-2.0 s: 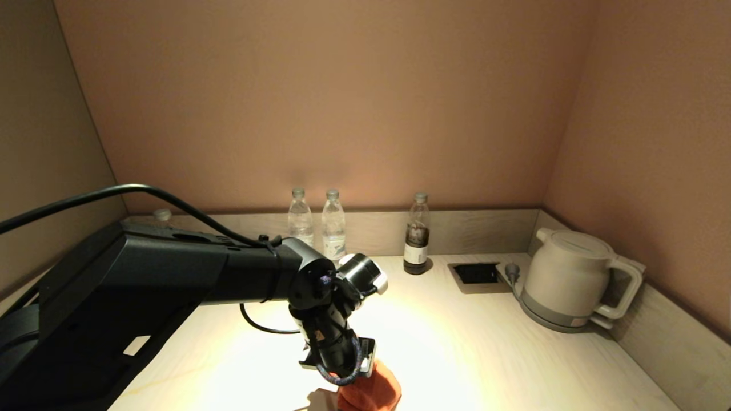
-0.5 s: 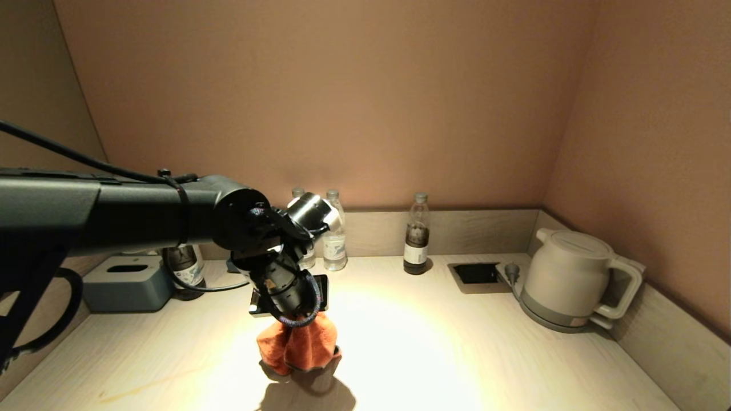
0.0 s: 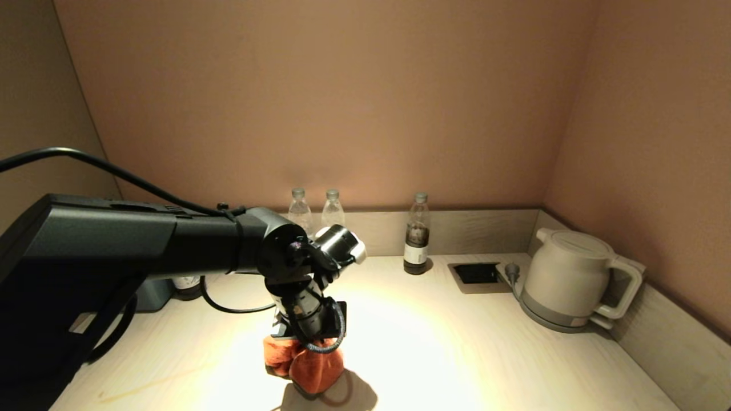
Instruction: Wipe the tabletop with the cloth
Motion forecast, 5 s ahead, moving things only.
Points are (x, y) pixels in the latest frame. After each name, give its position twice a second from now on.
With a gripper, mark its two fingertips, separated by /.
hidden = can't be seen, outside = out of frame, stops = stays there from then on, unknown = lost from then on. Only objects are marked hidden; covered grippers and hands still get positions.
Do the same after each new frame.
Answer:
orange cloth: (304, 364) (310, 364) (313, 361) (315, 358) (318, 353) (319, 351) (314, 345) (308, 338) (298, 328) (284, 319) (277, 317)
robot's left gripper: (321, 336)/(323, 335) (347, 350)/(348, 350) (345, 355)/(346, 355) (350, 343)/(351, 343) (351, 330)/(352, 330) (346, 324)/(347, 324) (338, 306)/(340, 306) (334, 297)/(335, 296) (305, 287)/(306, 287) (282, 279)/(283, 279) (271, 277)/(272, 277)

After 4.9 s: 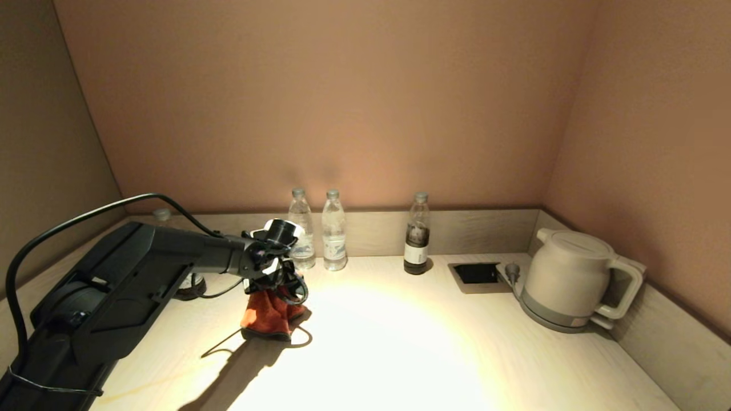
orange cloth: (274, 313) (285, 329) (295, 345) (307, 361) (344, 384) (351, 393) (338, 389) (319, 382) (299, 376) (276, 369) (252, 362)
robot's left gripper: (273, 276)/(274, 276) (263, 286)/(264, 285) (262, 309)/(263, 309) (310, 334)/(311, 334) (357, 347)/(358, 347) (363, 369)/(364, 370) (341, 382)/(343, 382) (320, 379)/(322, 379) (296, 363)/(297, 363) (272, 356)/(274, 356) (252, 346)/(253, 346)

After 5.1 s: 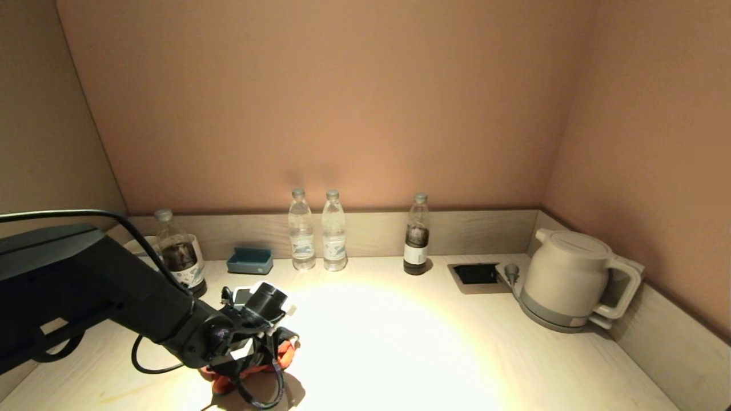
orange cloth: (249, 361) (225, 358) (209, 357) (200, 357) (191, 357) (180, 356) (172, 357) (166, 361) (160, 368) (153, 375) (153, 382)
robot's left gripper: (250, 345)/(251, 345) (226, 341)/(228, 340) (206, 334)/(208, 333) (192, 332)/(193, 332) (181, 329)/(182, 328) (167, 324)/(169, 323) (156, 329)/(158, 328) (146, 347)/(148, 346) (136, 363)/(137, 363) (129, 379)/(131, 378) (136, 394)/(138, 393)

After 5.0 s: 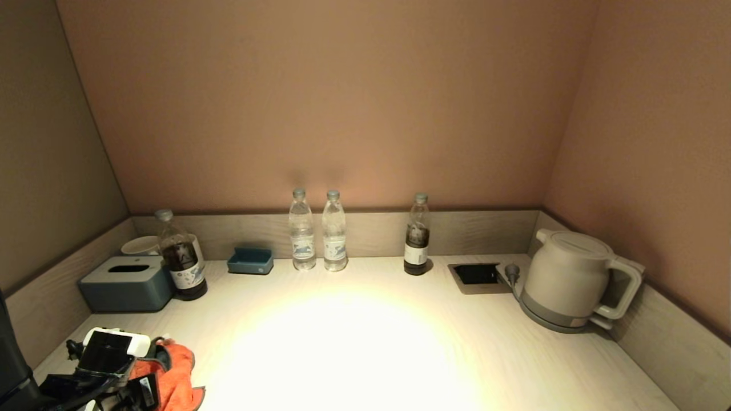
orange cloth: (153, 382) (187, 376) (219, 370) (211, 372) (172, 379) (141, 380) (156, 377) (171, 374) (200, 373) (238, 370) (269, 362)
robot's left gripper: (136, 394)/(138, 393) (181, 383)/(183, 382) (212, 369)/(213, 369) (198, 373)/(200, 373) (137, 381)/(139, 380) (102, 384)/(104, 383) (93, 379)/(95, 379) (152, 369)/(154, 368) (196, 369)/(197, 368) (231, 363)/(232, 363) (282, 343)/(283, 343)

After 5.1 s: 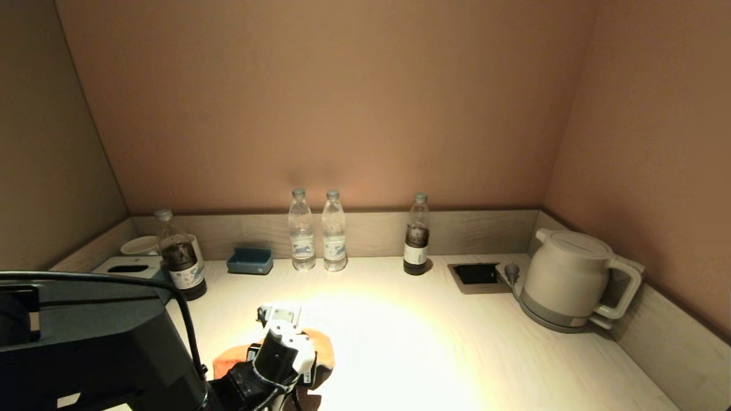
orange cloth: (276, 360) (295, 338) (277, 299) (244, 288) (271, 309) (322, 332) (361, 350) (372, 353) (382, 356) (387, 361) (376, 368)
robot's left gripper: (294, 339)/(296, 339) (319, 307)/(320, 307) (285, 231)/(286, 231) (242, 254)/(243, 253) (273, 291)/(274, 291) (340, 306)/(341, 306) (373, 308)/(375, 308) (384, 311)/(385, 312) (393, 301)/(394, 302) (396, 339)/(397, 340) (357, 352)/(358, 353)

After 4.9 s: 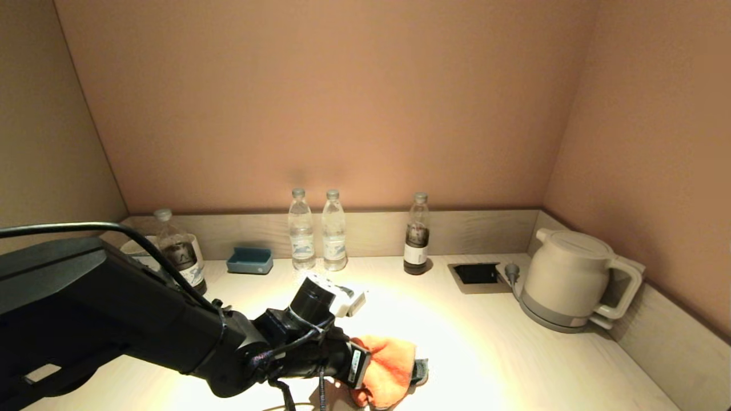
orange cloth: (380, 370) (350, 357) (314, 339) (292, 327) (275, 312) (272, 306) (282, 310) (322, 309) (348, 295) (310, 261) (261, 279)
robot's left gripper: (364, 351)/(366, 351) (327, 342)/(328, 343) (287, 323)/(288, 323) (266, 306)/(267, 306) (254, 283)/(255, 283) (259, 279)/(260, 279) (294, 280)/(295, 280) (343, 285)/(345, 285) (362, 270)/(363, 271) (315, 202)/(317, 202) (256, 221)/(258, 221)

